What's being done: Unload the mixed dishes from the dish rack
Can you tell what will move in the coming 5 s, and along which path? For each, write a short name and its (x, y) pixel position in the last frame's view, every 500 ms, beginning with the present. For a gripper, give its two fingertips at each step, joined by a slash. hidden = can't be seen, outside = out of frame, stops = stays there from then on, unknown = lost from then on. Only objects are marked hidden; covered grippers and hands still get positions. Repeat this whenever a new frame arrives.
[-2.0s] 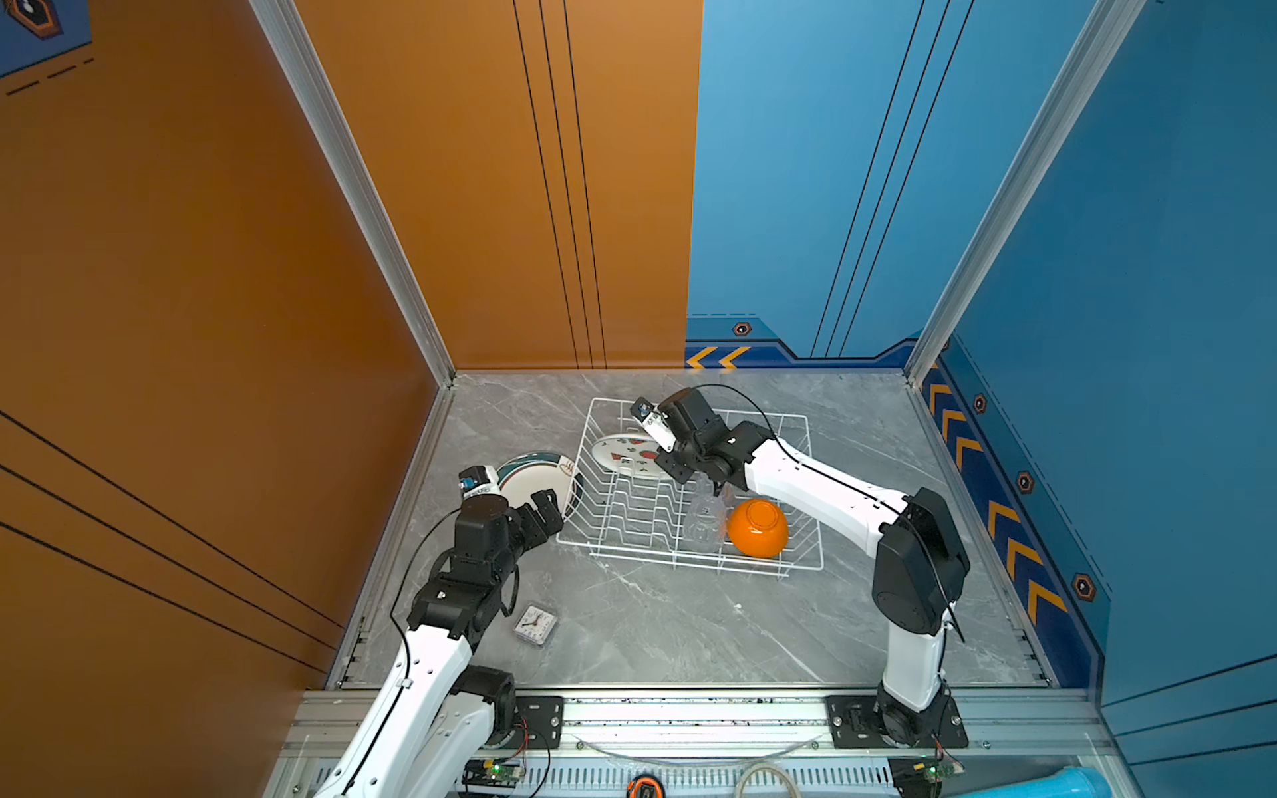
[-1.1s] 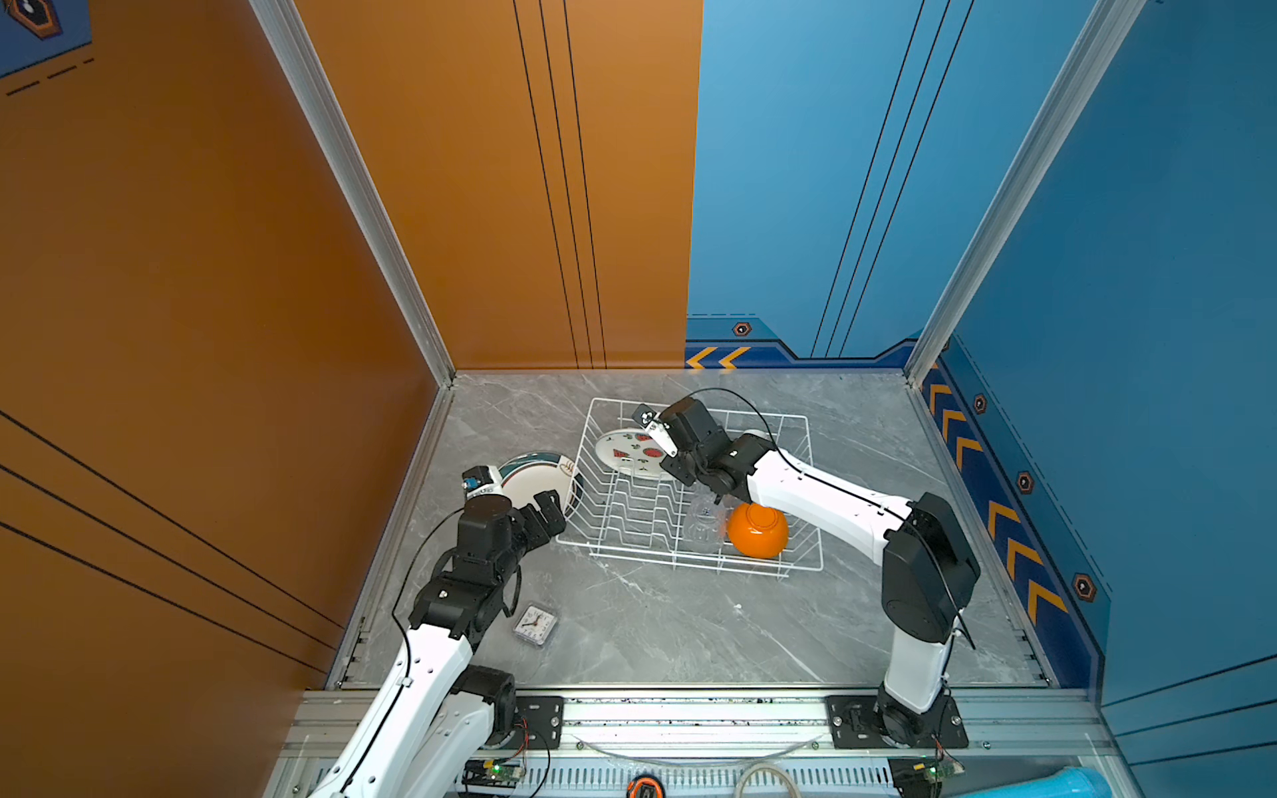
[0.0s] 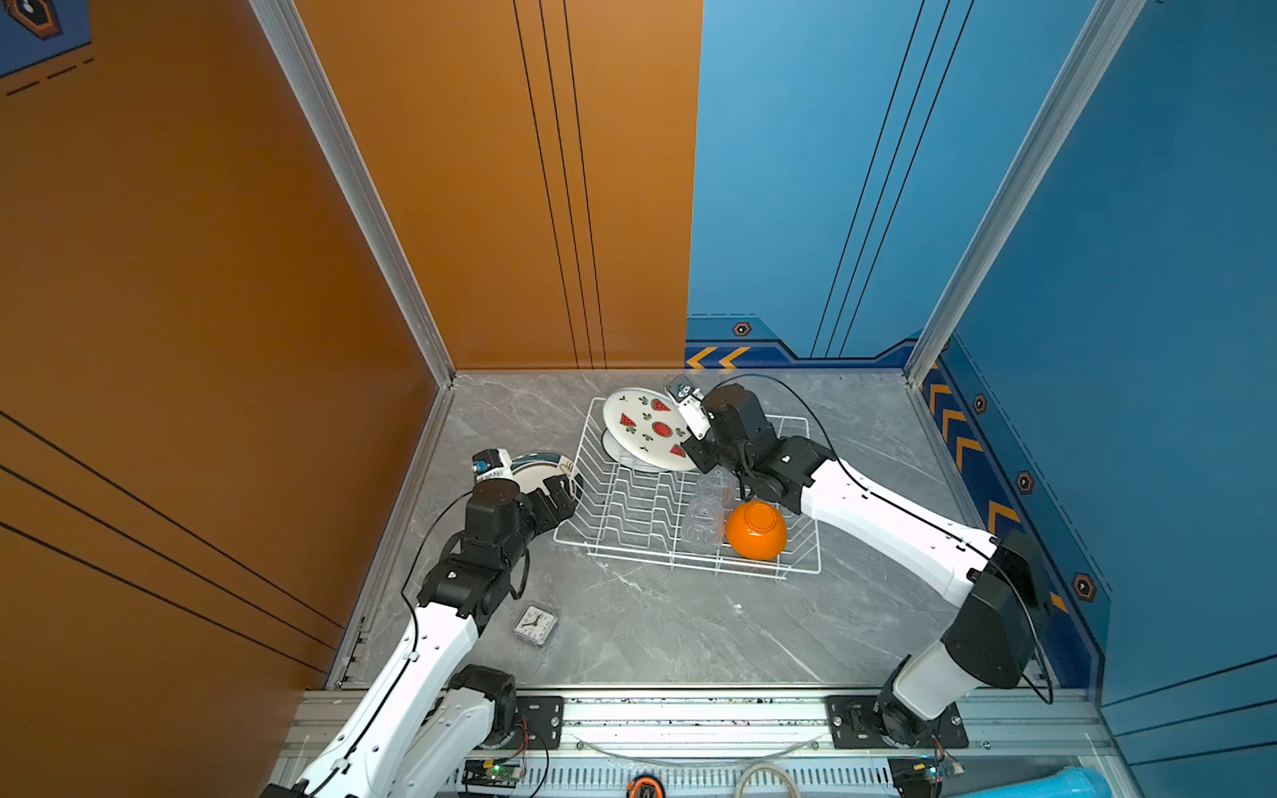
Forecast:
white plate with watermelon pattern: (651, 429) (668, 433) (685, 436) (692, 435) (689, 430) (688, 431) (688, 433) (689, 433) (685, 432) (654, 434) (599, 446)
robot's left gripper: (523, 496)/(565, 477) (545, 473)/(585, 456) (575, 456)/(611, 442) (611, 441)/(644, 432) (638, 434)/(652, 431) (646, 425)/(648, 425) (644, 426)/(650, 425) (650, 418)/(652, 417) (648, 416)/(650, 415) (614, 422)/(616, 421) (530, 421)/(532, 419)
robot's right gripper: (691, 420)/(695, 417) (707, 420)/(711, 418) (731, 424)/(735, 422) (739, 423)/(743, 422) (741, 418)/(744, 417) (752, 408)/(755, 408) (747, 409)/(750, 409) (743, 417)/(746, 417) (732, 416)/(745, 416) (726, 410)/(747, 408) (735, 425)/(756, 422)

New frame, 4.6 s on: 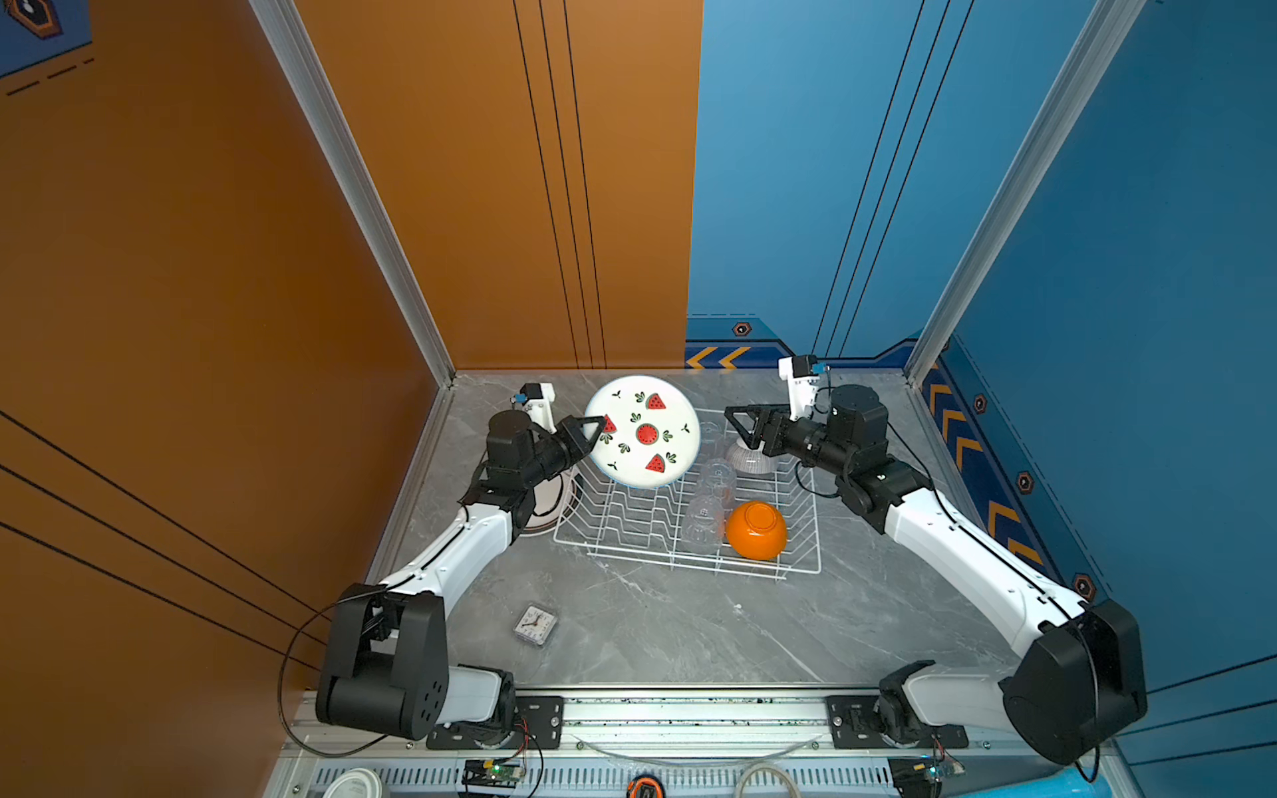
white plate with watermelon pattern: (642, 431) (589, 450) (535, 469) (507, 488) (516, 497) (524, 494) (533, 490) (541, 487) stops
robot's left gripper: (601, 420)/(603, 418) (514, 428)/(516, 426) (464, 461)/(466, 458) (465, 500)/(467, 497) (481, 500)/(482, 497) (486, 503)/(501, 478) (498, 511)/(524, 475) (500, 511)/(534, 478) (497, 503)/(535, 472) (516, 494)/(558, 468) (534, 483)/(577, 462)
robot's right gripper: (727, 411)/(747, 410) (738, 427)/(760, 424) (750, 437)/(773, 433) (755, 441)/(780, 438) (755, 444)/(779, 441) (750, 447)/(774, 445) (745, 455)/(771, 454) (736, 467)/(765, 462) (725, 481)/(756, 472) (711, 490)/(742, 478) (688, 463)/(716, 452)

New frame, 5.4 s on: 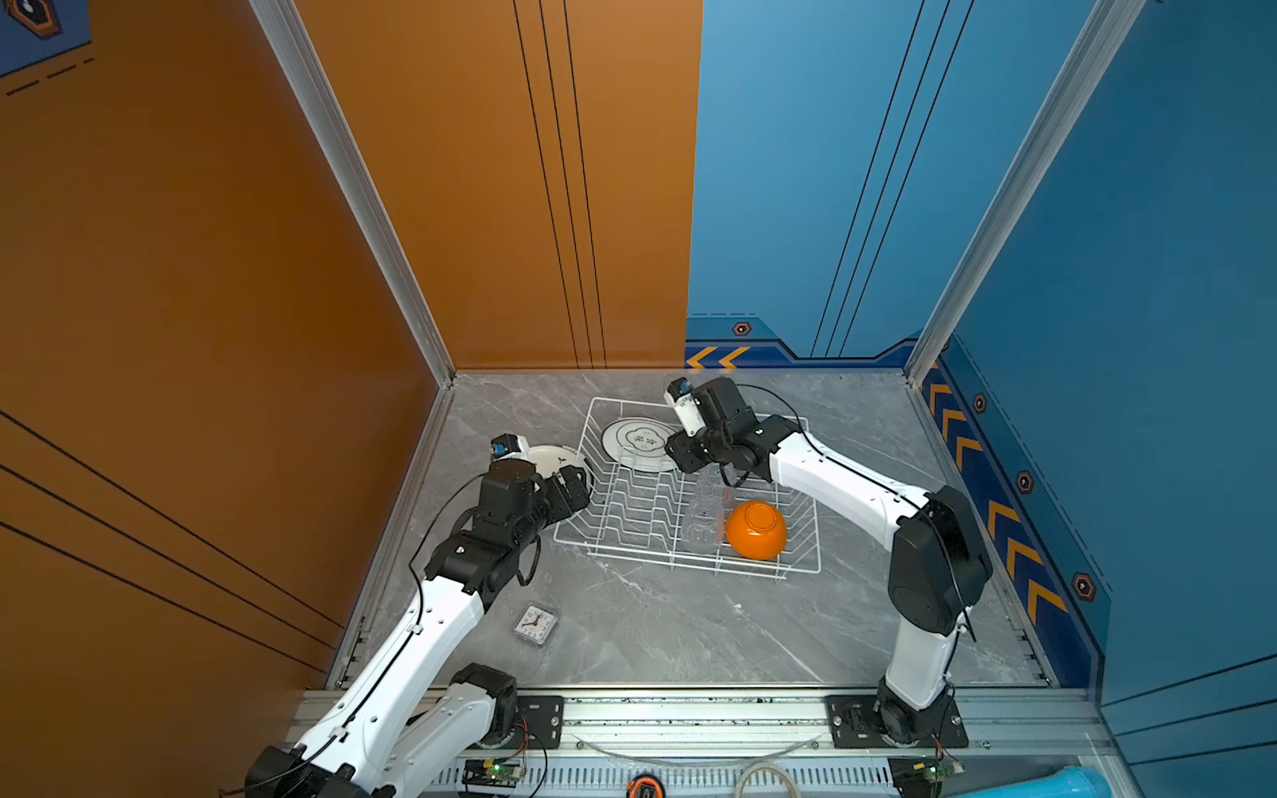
white plate with dark rings: (642, 447) (642, 447) (642, 445) (644, 440) (640, 429) (645, 423) (653, 424) (658, 426) (655, 430) (663, 425) (652, 427)
robot's left gripper: (541, 489)/(583, 471) (544, 490)/(586, 473) (550, 488)/(592, 471) (555, 486)/(598, 470) (554, 485)/(596, 469) (558, 484)/(600, 468) (571, 465)/(608, 450) (603, 445)/(628, 437) (623, 437)/(639, 435) (642, 432)/(643, 432) (636, 433)/(638, 433)
robot's right gripper: (667, 449)/(687, 439) (667, 438)/(681, 429) (670, 436)/(675, 432) (674, 436)/(678, 433) (675, 419)/(677, 417) (683, 426)/(685, 424) (697, 439)/(699, 438) (700, 439)/(702, 438) (698, 442)/(699, 442) (707, 436)/(708, 436) (694, 441)/(711, 439)

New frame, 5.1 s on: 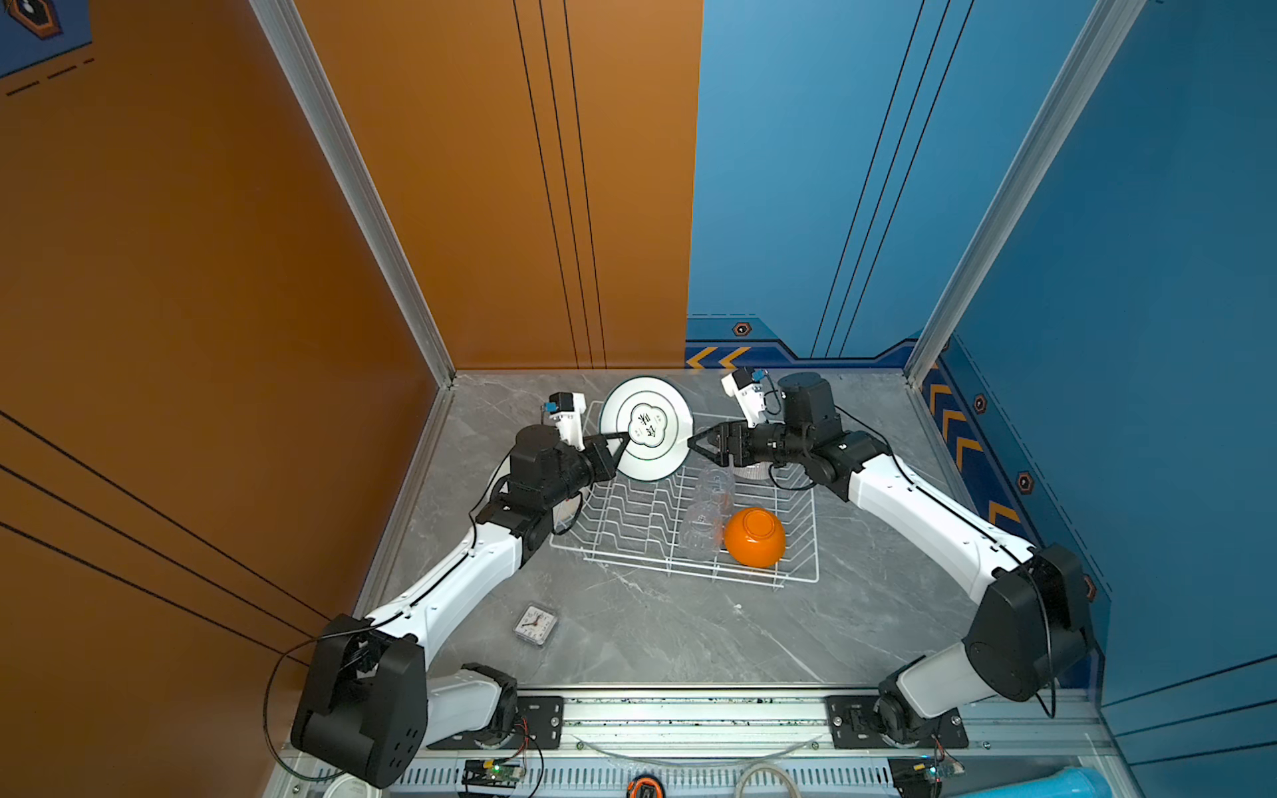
white plate with dark rings: (646, 429) (596, 422) (558, 442) (519, 462) (503, 476) (519, 483) (535, 482) stops
robot's left gripper: (624, 435)/(626, 435) (573, 431)/(575, 430) (505, 460)/(506, 458) (479, 480)/(481, 478) (491, 486)/(492, 484) (507, 495)/(509, 493) (511, 498)/(534, 469) (509, 508)/(538, 474) (509, 494)/(542, 465) (529, 491)/(566, 469) (534, 480)/(571, 460)
robot's right gripper: (689, 443)/(708, 440) (691, 448)/(716, 443) (711, 458)/(742, 452) (722, 464)/(754, 460) (727, 464)/(758, 460) (727, 464)/(758, 460) (731, 462)/(765, 459) (725, 478)/(764, 470) (693, 520)/(734, 505) (693, 494)/(738, 487) (698, 475)/(742, 475)

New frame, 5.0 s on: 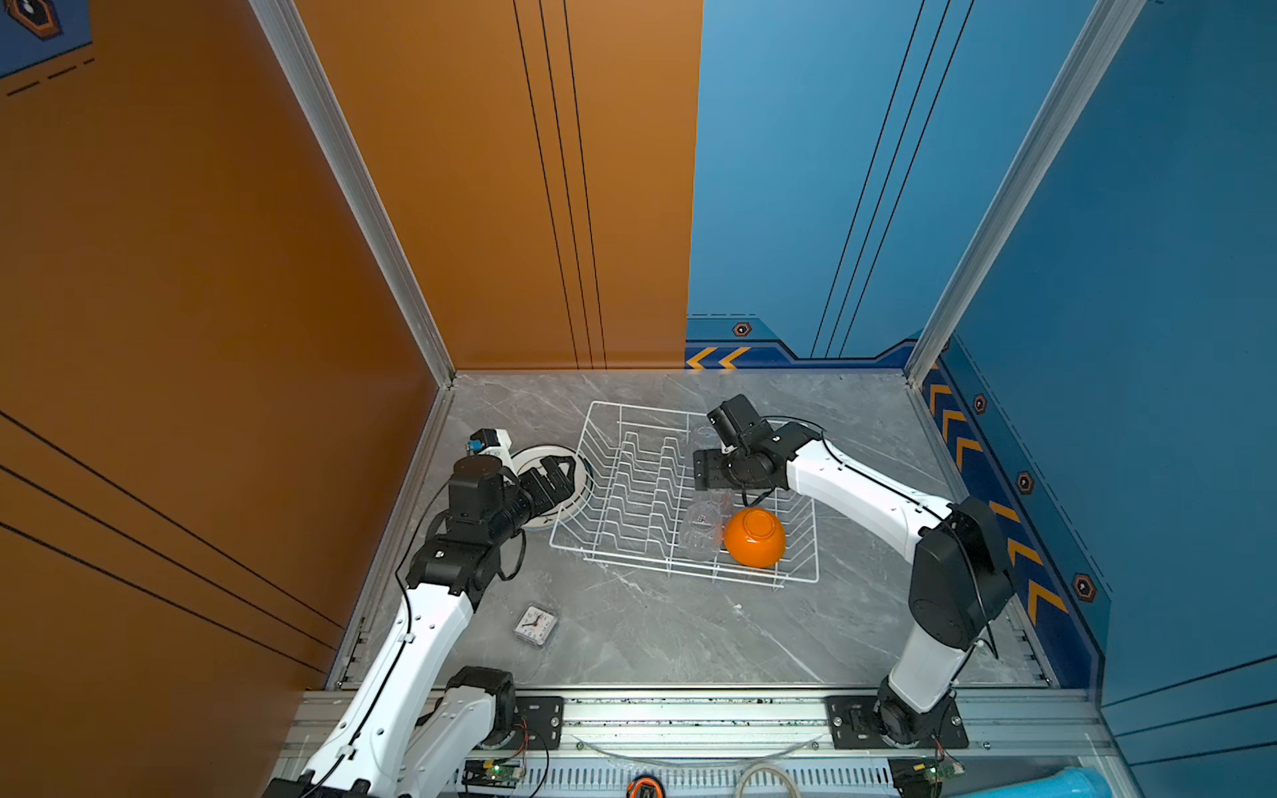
clear glass: (710, 489) (710, 489) (710, 487) (710, 471) (710, 456) (706, 447) (701, 440) (698, 436) stops
robot's left gripper: (535, 480)/(572, 460) (538, 481)/(575, 460) (541, 480)/(578, 460) (547, 481)/(583, 462) (555, 477)/(590, 457) (593, 462)/(622, 442) (630, 449)/(655, 436) (659, 440)/(677, 432) (681, 431)/(690, 427) (686, 421)/(690, 420) (690, 423)/(693, 422)
robot's right gripper: (697, 475)/(741, 474) (700, 481)/(737, 479) (702, 484)/(734, 481) (705, 478)/(737, 476) (712, 450)/(744, 453) (715, 439)/(741, 448) (707, 432)/(729, 443) (706, 427)/(724, 441) (704, 422)/(718, 437) stops

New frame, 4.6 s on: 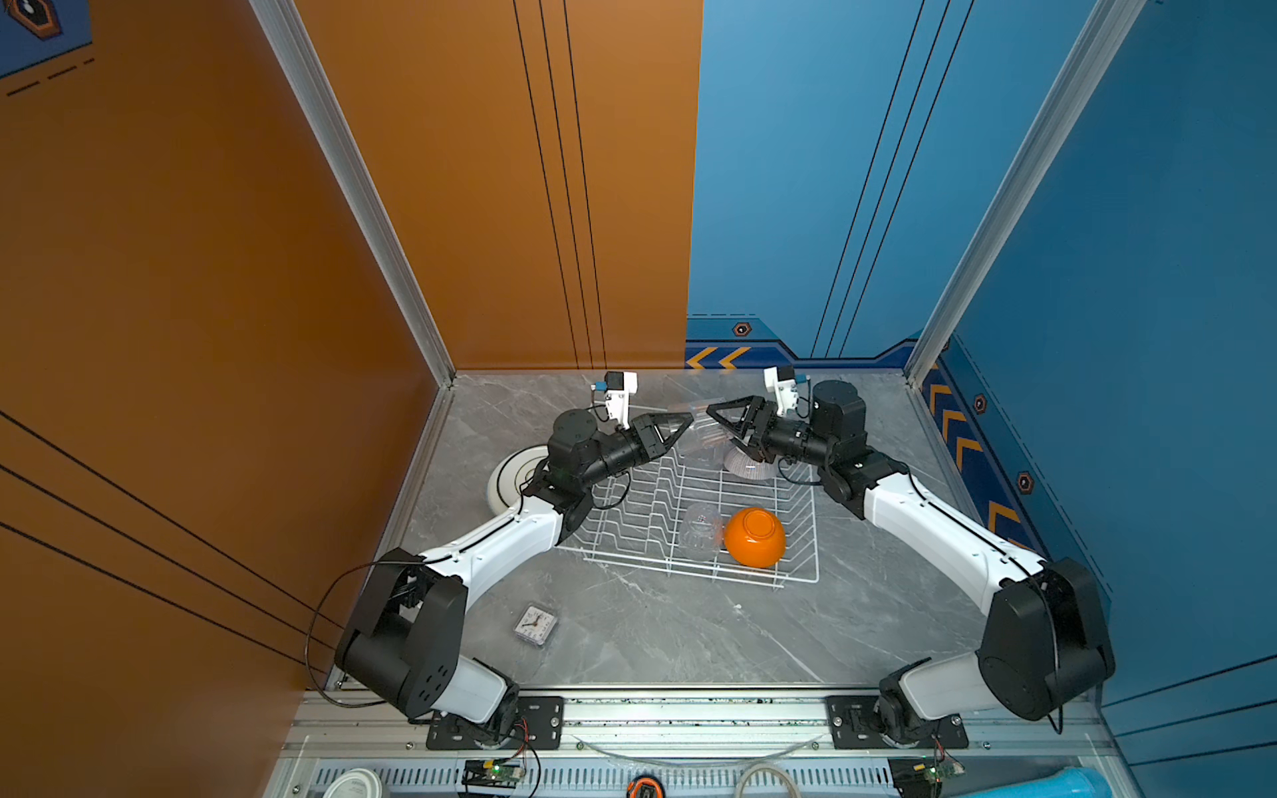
clear glass: (698, 431) (686, 433) (673, 435) (641, 430) (548, 401) (521, 406) (515, 416) (515, 419) (515, 419) hidden (515, 419)
robot's left gripper: (686, 421)/(690, 420) (692, 424)/(694, 423) (686, 432)/(687, 431) (643, 409)/(645, 409) (530, 396)/(532, 395) (503, 403)/(505, 403) (503, 420)/(505, 420) (503, 431)/(514, 427) (492, 424)/(536, 409) (522, 441)/(572, 429) (547, 479)/(596, 468)
robot's right gripper: (708, 411)/(719, 428) (708, 416)/(720, 437) (707, 416)/(721, 440) (717, 420)/(734, 441) (734, 443)/(762, 459) (743, 466)/(777, 478) (730, 487)/(767, 495) (704, 510)/(743, 512) (693, 522)/(734, 521) (678, 526)/(719, 522) (689, 522)/(722, 515)

